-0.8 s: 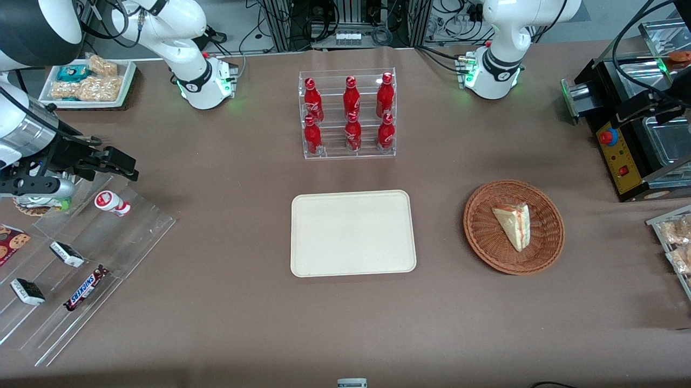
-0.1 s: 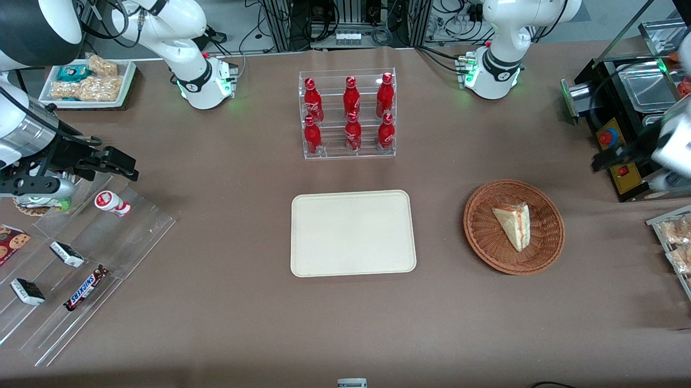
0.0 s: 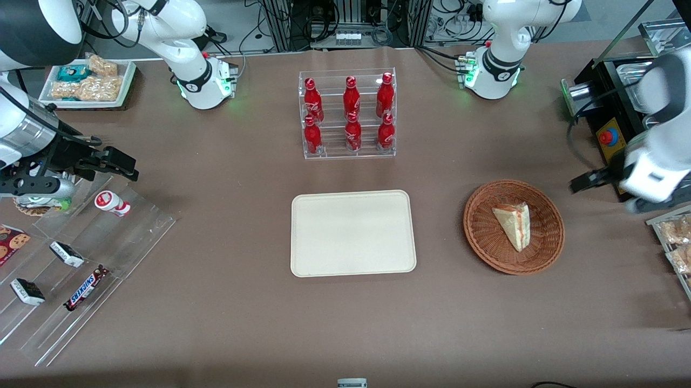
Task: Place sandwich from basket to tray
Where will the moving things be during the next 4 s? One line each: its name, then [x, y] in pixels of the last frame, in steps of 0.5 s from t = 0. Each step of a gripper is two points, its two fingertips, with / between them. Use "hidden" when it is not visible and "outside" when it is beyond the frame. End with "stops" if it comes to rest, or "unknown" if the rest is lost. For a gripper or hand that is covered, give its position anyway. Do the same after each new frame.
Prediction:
triangular sandwich: [515, 225] [515, 225] [516, 227] [510, 230] [429, 227] [385, 232] [361, 238] stops
right gripper: [620, 198]/[641, 203] [548, 218]/[569, 221] [519, 229]/[538, 230] [511, 234]/[528, 234] [423, 231]/[442, 231] [377, 234]/[395, 234] [352, 239]/[371, 239] [390, 236]/[413, 238] [536, 216]/[560, 220]

